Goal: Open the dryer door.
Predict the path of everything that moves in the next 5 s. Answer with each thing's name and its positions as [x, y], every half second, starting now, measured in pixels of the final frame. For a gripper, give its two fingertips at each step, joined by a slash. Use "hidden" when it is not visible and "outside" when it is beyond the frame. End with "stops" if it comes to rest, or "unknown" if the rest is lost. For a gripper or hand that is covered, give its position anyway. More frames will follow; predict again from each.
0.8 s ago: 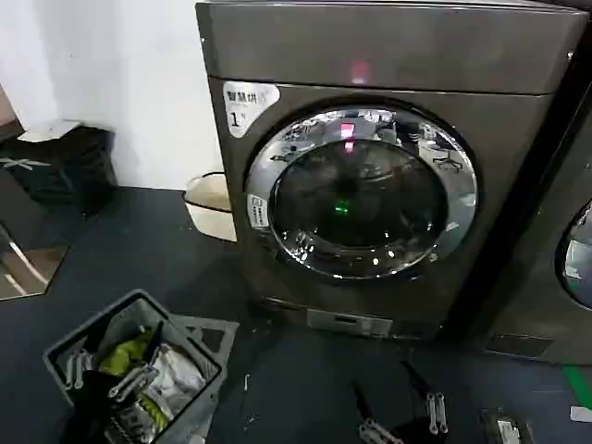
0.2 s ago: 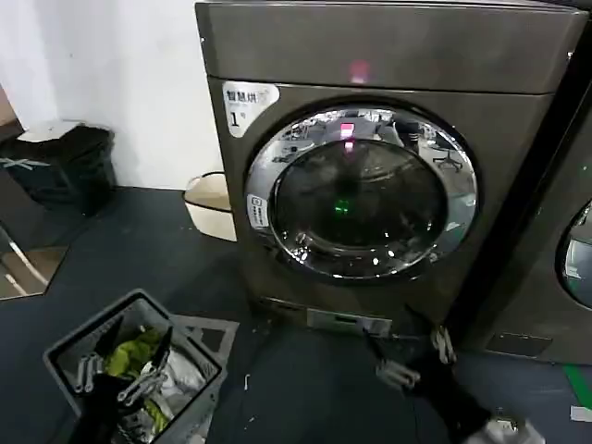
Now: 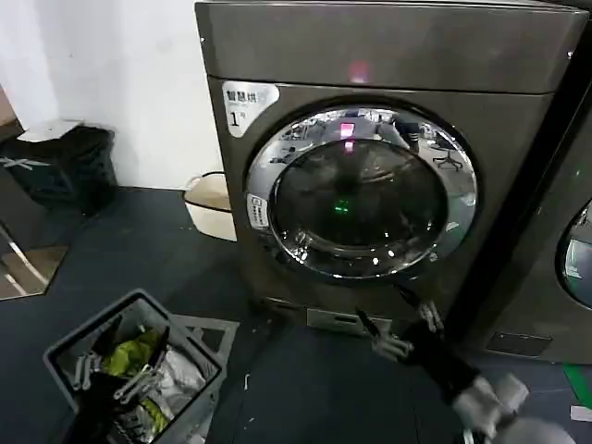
round dryer door: [361, 193] [361, 193] [361, 193] [360, 195] [359, 199] [358, 215] [359, 231] [367, 247] [382, 266] [427, 301] [527, 310]
left gripper: [120, 315]/[168, 327] [100, 313]/[148, 321] [102, 317]/[152, 323] [104, 317]/[153, 321] [109, 310]/[154, 313] [120, 272]/[154, 282] [156, 244]/[182, 259] [239, 244]/[258, 268] [314, 268]/[324, 310] [375, 282]/[388, 324] [449, 301]/[467, 347]
right gripper: [356, 309]/[395, 285] [314, 265]/[350, 241] [264, 247]/[296, 224] [252, 246]/[278, 217] [245, 254]/[264, 218] [257, 295]/[269, 252] [291, 338]/[299, 286] [382, 359]/[397, 305] [507, 317]/[538, 285] outside outside

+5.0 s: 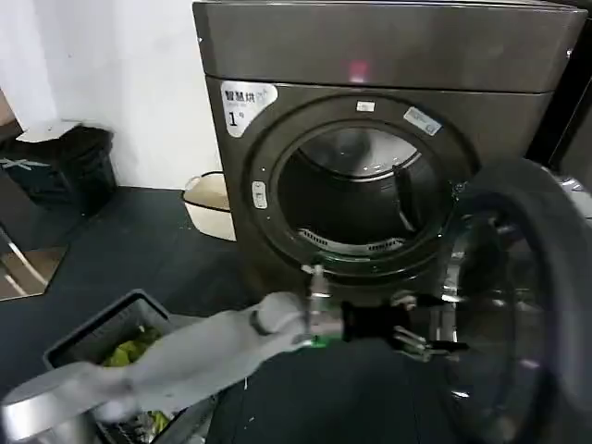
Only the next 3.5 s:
round dryer door: [527, 310] [554, 294] [572, 278] [574, 274] stops
left gripper: [449, 301]/[467, 347] [489, 275]/[515, 318] [479, 244]/[508, 285] [355, 242]/[377, 277] [238, 258]/[252, 291] [161, 290]/[156, 333] [122, 322]/[95, 372] [123, 325]/[95, 375]

